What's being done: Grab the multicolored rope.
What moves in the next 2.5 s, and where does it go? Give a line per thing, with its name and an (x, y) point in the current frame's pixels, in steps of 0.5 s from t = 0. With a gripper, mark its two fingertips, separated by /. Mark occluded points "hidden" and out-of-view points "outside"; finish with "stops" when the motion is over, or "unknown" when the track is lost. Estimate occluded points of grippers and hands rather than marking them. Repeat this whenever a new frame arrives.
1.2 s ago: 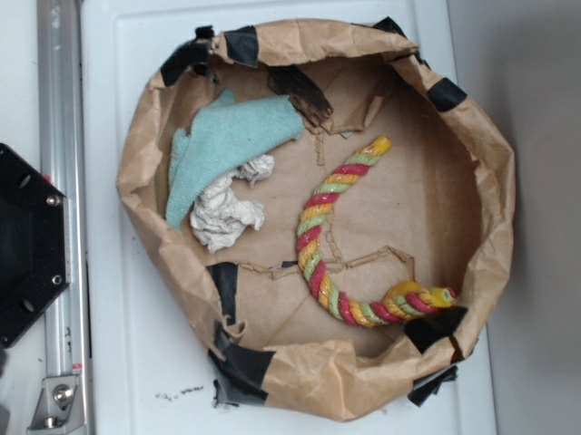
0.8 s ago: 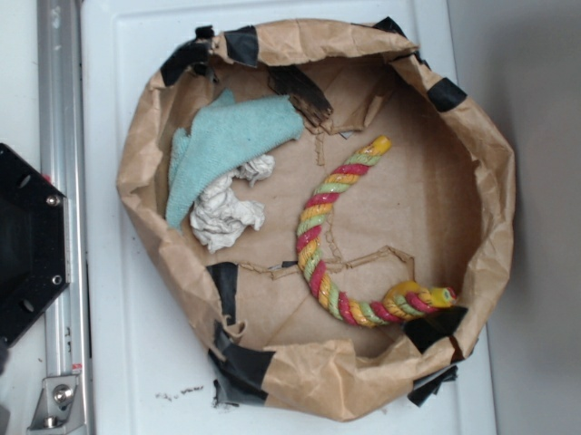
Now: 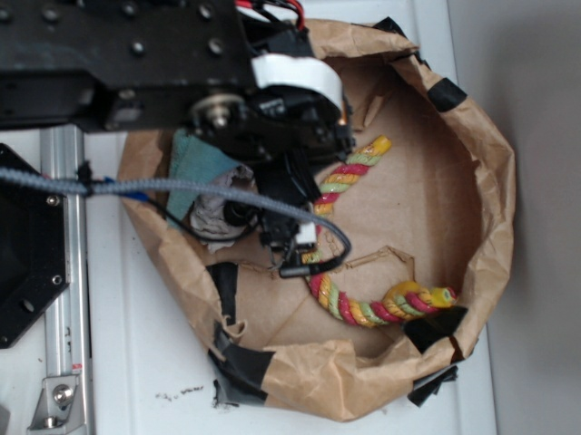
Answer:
multicolored twisted rope: (350, 251) (350, 251) (347, 256) (344, 265) (345, 266) (314, 189)
yellow rubber duck: (404, 300) hidden hidden (398, 300) hidden (384, 268)
black robot gripper: (277, 195)/(254, 100) (317, 274)/(317, 179) (333, 331)/(351, 245) (327, 344)/(350, 287) (358, 331)/(369, 304) (325, 242)/(331, 215)

